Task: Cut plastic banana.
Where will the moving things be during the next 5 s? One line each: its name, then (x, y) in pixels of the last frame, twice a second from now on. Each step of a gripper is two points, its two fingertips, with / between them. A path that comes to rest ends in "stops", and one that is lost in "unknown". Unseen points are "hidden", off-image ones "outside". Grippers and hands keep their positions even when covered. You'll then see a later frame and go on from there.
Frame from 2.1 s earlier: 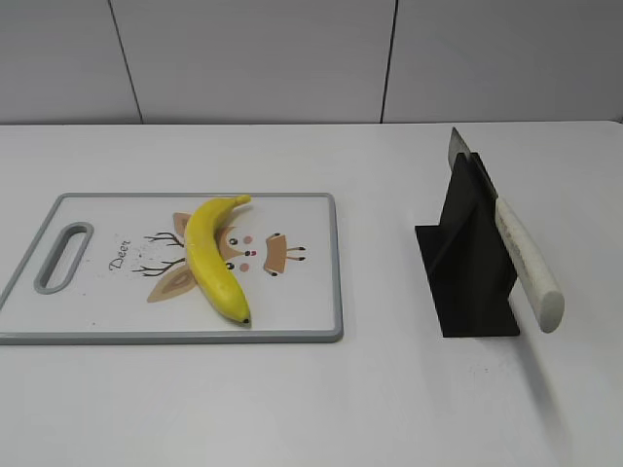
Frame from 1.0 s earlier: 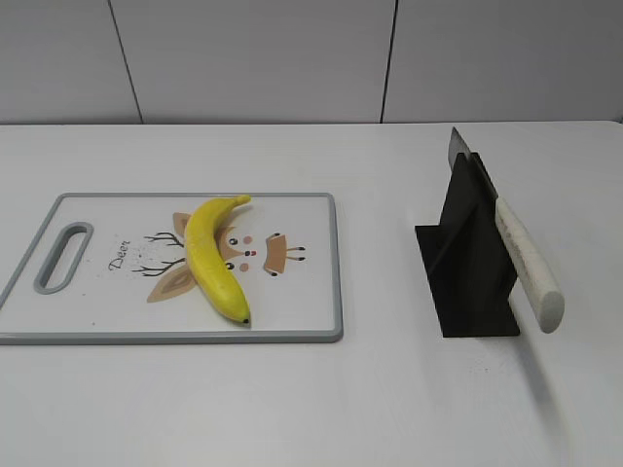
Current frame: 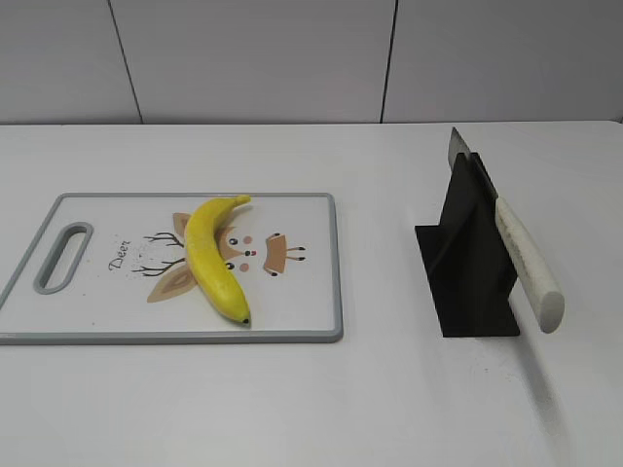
white-handled kitchen knife: (503, 224) (503, 224) (503, 224) (503, 224) (504, 224) (500, 217) (446, 164) (393, 112) (342, 73) (299, 97) (255, 121)
robot's left gripper: outside outside outside outside outside outside outside outside outside outside (101, 54)/(103, 101)
robot's right gripper: outside outside (604, 232)/outside (521, 282)/(577, 273) (504, 306)/(543, 302) (519, 297)/(541, 296) (519, 217)/(541, 216) (480, 138)/(493, 130) (429, 119)/(436, 108) (385, 131)/(388, 120) (371, 163)/(369, 151)

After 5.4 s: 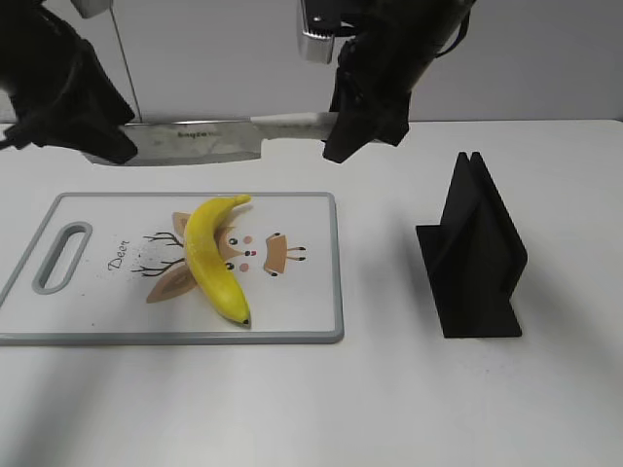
white-handled kitchen knife: (224, 138) (221, 142) (229, 167) (239, 208) (241, 219) (238, 214) (236, 209) (247, 197) (260, 184) (323, 132) (396, 74)
robot's left gripper: (145, 107)/(142, 152) (146, 142)/(145, 159) (157, 174)/(157, 175) (175, 230)/(175, 230) (174, 253)/(174, 253) (176, 261)/(176, 261) (166, 244)/(166, 244) (171, 187)/(179, 228) (154, 102)/(169, 158) (58, 22)/(97, 67) outside
robot's right gripper: (328, 160)/(326, 148) (324, 164)/(322, 152) (328, 178)/(326, 167) (336, 210)/(334, 200) (336, 238)/(334, 227) (335, 240)/(333, 229) (331, 233)/(329, 222) (333, 208)/(332, 197) (353, 192)/(353, 181) (363, 131)/(368, 121) (425, 39)/(443, 35)

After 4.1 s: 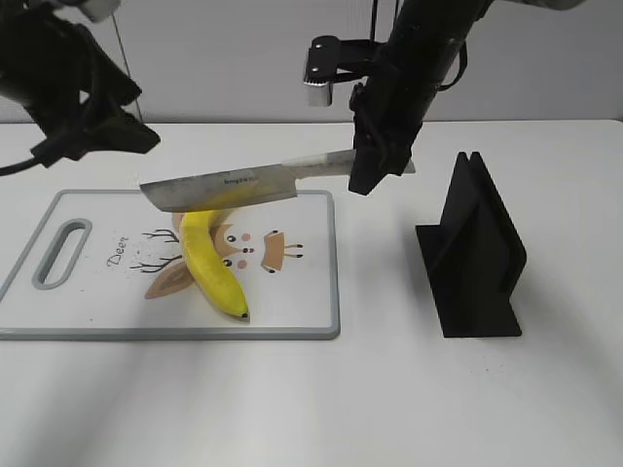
white-handled kitchen knife: (262, 182) (334, 123) (407, 64) (463, 53) (498, 102) (532, 150) (532, 148) (529, 165) (522, 194) (512, 209) (505, 227)
robot's left gripper: (147, 83)/(163, 142) (37, 23)/(80, 63) outside outside outside stops
robot's right gripper: (354, 191)/(354, 180) (367, 114)/(375, 104) (432, 34)/(450, 31) (500, 137)/(522, 136) (524, 215)/(546, 215) (540, 194)/(564, 195) (541, 194)/(564, 195) (540, 205)/(563, 206) (530, 239)/(553, 240) (520, 256)/(542, 257) (509, 277)/(568, 279)

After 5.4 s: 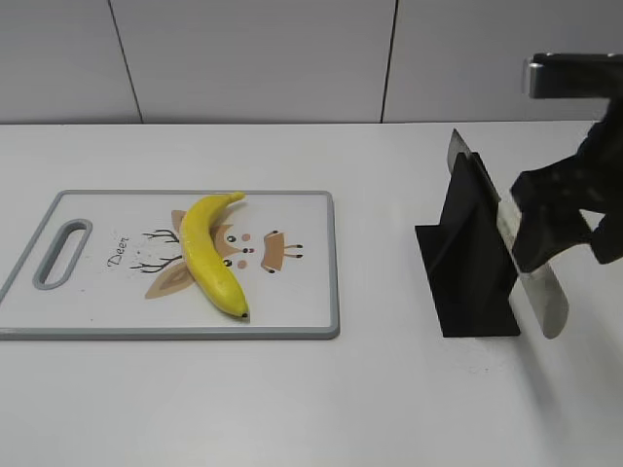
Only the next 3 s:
robot's right gripper: (524, 265)/(595, 259) outside outside outside outside outside outside

